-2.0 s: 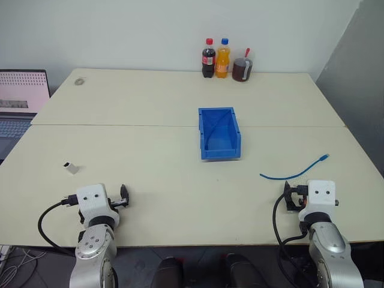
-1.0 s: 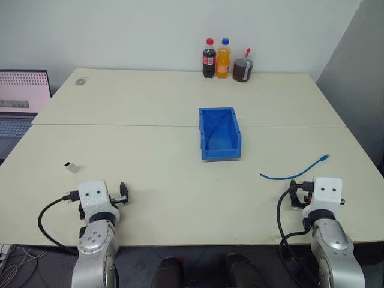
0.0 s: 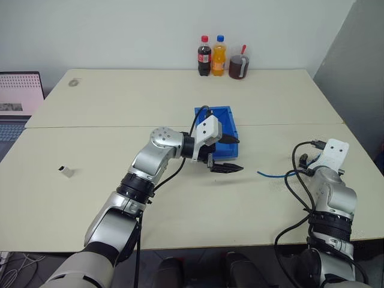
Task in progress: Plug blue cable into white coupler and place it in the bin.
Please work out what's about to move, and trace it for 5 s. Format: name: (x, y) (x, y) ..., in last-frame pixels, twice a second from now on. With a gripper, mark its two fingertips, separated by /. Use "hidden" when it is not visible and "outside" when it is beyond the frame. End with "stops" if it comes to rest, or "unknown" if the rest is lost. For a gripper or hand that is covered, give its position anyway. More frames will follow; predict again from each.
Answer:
blue network cable: (297, 174) (297, 174) (307, 182) (264, 199) (222, 193) (221, 192) (221, 192) (213, 192) (219, 190) (256, 151) (263, 166)
white coupler: (66, 172) (66, 172) (68, 170) (59, 174) (59, 174) (73, 165) (70, 166) (64, 173) (65, 176) (66, 170) (68, 168)
left gripper: (240, 142)/(244, 168) (236, 140)/(241, 167) (232, 148)/(234, 176) (164, 179)/(182, 202) (133, 214)/(159, 226) (146, 179)/(163, 199) (180, 172)/(177, 197) (172, 187)/(169, 199) (174, 191)/(173, 195) (211, 186)/(211, 188) (211, 197)/(210, 201)
right gripper: (305, 154)/(332, 166) (313, 158)/(321, 163) (312, 158)/(317, 160) (227, 179)/(227, 182) (190, 186)/(190, 190) (214, 179)/(208, 196) (241, 174)/(227, 194) (254, 171)/(236, 186) (251, 170)/(236, 184) (224, 196)/(222, 212) (211, 193)/(209, 201)

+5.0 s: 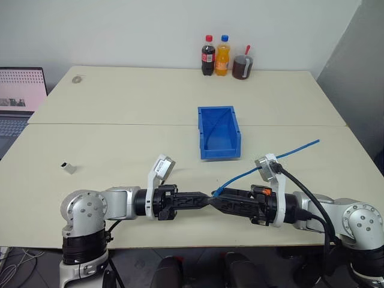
blue network cable: (263, 166) (265, 169) (267, 160) (268, 150) (260, 141) (259, 138) (268, 140) (270, 141) (272, 138) (268, 131) (259, 138)
white coupler: (68, 168) (68, 168) (68, 168) (68, 168) (73, 163) (71, 164) hidden hidden hidden (206, 184) (215, 183)
left gripper: (211, 197)/(210, 201) (213, 203)/(213, 206) (210, 197)/(211, 202) (145, 175)/(162, 174) (64, 192)/(98, 182) (63, 174)/(87, 163) (64, 170)/(84, 157) (69, 165)/(77, 159) (107, 161)/(115, 158) (207, 179)/(210, 189) (215, 178)/(219, 189)
right gripper: (211, 193)/(209, 201) (210, 193)/(211, 195) (211, 186)/(212, 189) (216, 171)/(217, 174) (211, 163)/(213, 165) (211, 163)/(213, 165) (218, 165)/(219, 167) (221, 165)/(222, 167) (222, 162)/(222, 165) (219, 162)/(218, 167) (216, 170)/(215, 175)

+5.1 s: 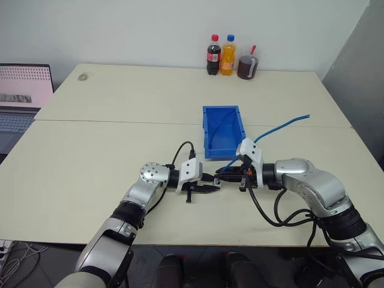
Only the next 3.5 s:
blue network cable: (257, 139) (256, 140) (253, 142) (250, 145) (252, 136) (262, 112) (267, 95) (253, 105)
white coupler: (217, 182) (215, 184) (214, 184) (214, 185) (214, 176) (215, 154) (215, 136) (213, 137)
left gripper: (217, 178)/(220, 188) (215, 179)/(219, 190) (214, 180)/(218, 190) (214, 180)/(217, 191) (210, 177)/(216, 189) (201, 167)/(214, 183) (190, 157)/(209, 175) (169, 152)/(192, 162)
right gripper: (215, 172)/(215, 176) (214, 172)/(214, 177) (213, 174)/(213, 180) (211, 176)/(212, 182) (211, 168)/(212, 173) (216, 143)/(217, 147) (220, 122)/(221, 125) (221, 118)/(222, 121)

